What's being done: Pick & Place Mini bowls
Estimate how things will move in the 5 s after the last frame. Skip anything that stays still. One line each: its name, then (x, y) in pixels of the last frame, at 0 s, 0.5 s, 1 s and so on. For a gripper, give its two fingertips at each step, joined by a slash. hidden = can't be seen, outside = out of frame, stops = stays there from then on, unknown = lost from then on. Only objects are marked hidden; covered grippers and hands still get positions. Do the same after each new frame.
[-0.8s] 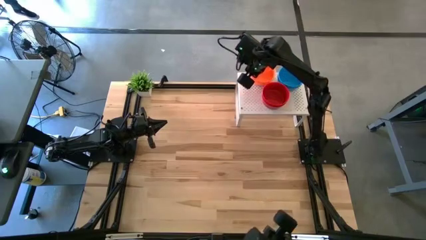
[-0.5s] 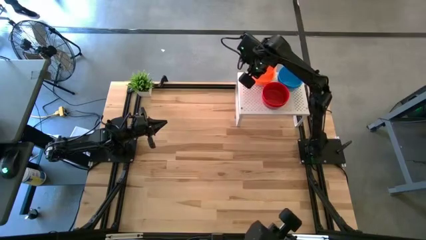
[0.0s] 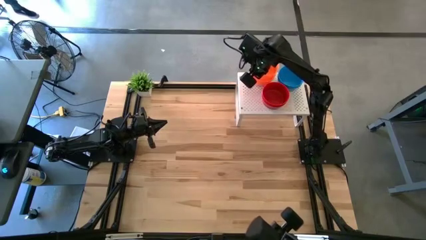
robot's right gripper: (257, 75)/(257, 75) (254, 76)/(256, 74) (257, 75)/(258, 75) (239, 79)/(239, 79) (237, 107)/(237, 107) (254, 123)/(254, 122) (266, 123)/(266, 123) (270, 120)/(270, 120) (270, 116)/(270, 116) stops

